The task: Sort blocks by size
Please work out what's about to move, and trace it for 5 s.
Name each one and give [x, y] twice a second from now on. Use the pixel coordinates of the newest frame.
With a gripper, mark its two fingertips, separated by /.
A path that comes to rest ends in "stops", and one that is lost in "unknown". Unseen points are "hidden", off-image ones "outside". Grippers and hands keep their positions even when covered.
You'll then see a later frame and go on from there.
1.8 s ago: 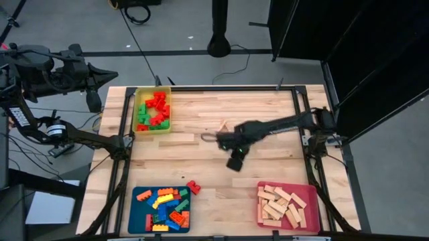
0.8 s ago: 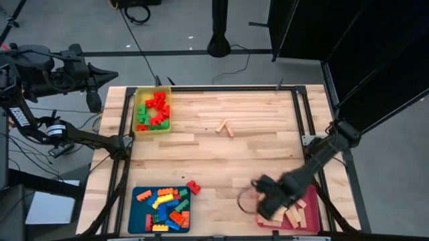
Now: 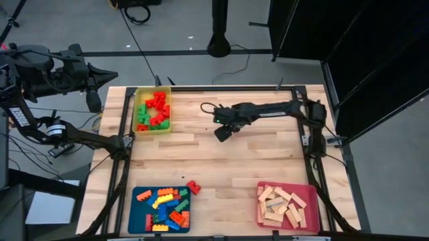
wooden block: hidden hidden hidden [220, 125] [220, 125] hidden hidden hidden [233, 135] stops
robot's right gripper: [226, 132]/[233, 127] [229, 137]/[231, 135] [240, 152]/[242, 150] [288, 199]/[290, 197] [279, 203]/[287, 196] [219, 136]/[226, 131] [213, 127]/[218, 125] [228, 135]/[229, 134] [232, 139]/[237, 136] [225, 129]/[236, 127] [230, 132]/[239, 131]

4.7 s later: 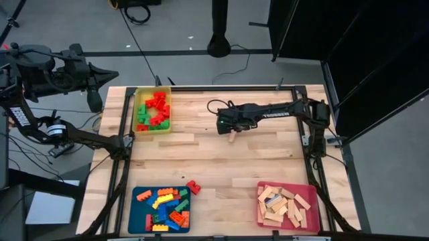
wooden block: [233, 135] [233, 135] hidden hidden hidden hidden hidden [272, 218] stops
robot's left gripper: [120, 74]/[120, 74] [120, 74]/[120, 74] [120, 74]/[120, 74] [120, 74]/[120, 74] [120, 74]/[120, 74] [122, 74]/[122, 74] [132, 74]/[132, 74] stops
robot's right gripper: [229, 129]/[239, 128] [230, 133]/[239, 133] [241, 142]/[250, 140] [244, 144]/[249, 142] [235, 157]/[239, 154] [269, 204]/[273, 200] [276, 206]/[288, 199] [217, 186]/[221, 176] [204, 185]/[206, 175] [194, 190]/[196, 181] [198, 189]/[201, 181]

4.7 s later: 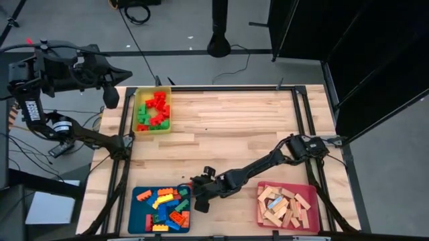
red toy brick: [193, 187] hidden hidden hidden [228, 175] [229, 174] hidden [176, 106] [159, 104] stops
robot's left gripper: [132, 74]/[132, 74] [132, 74]/[132, 74] [132, 74]/[132, 74] [132, 74]/[132, 74] [132, 74]/[132, 74] [132, 74]/[132, 74] [132, 74]/[132, 74] [132, 74]/[132, 74] [131, 73]/[131, 73] [131, 73]/[131, 73] [117, 63]/[117, 63]
robot's right gripper: [193, 194]/[195, 185] [200, 184]/[204, 176] [225, 177]/[231, 171] [226, 177]/[233, 171] [225, 177]/[235, 169] [229, 176]/[234, 172] [192, 145]/[197, 141] [175, 106]/[179, 103] [161, 112]/[162, 111] [158, 116]/[162, 112] [207, 120]/[204, 111]

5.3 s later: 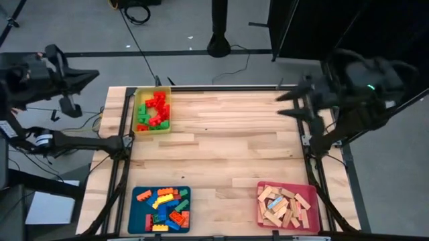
robot's left gripper: [102, 71]/[102, 71] [132, 87]/[132, 87] [139, 103]/[139, 103] [144, 116]/[144, 116] [158, 120]/[158, 120] [162, 136]/[162, 136] stops
robot's right gripper: [271, 116]/[269, 104] [282, 127]/[283, 118] [296, 126]/[293, 119] [289, 141]/[285, 134] [288, 145]/[283, 138] [284, 149]/[280, 141] [272, 154]/[270, 146] [270, 149]/[268, 143] stops

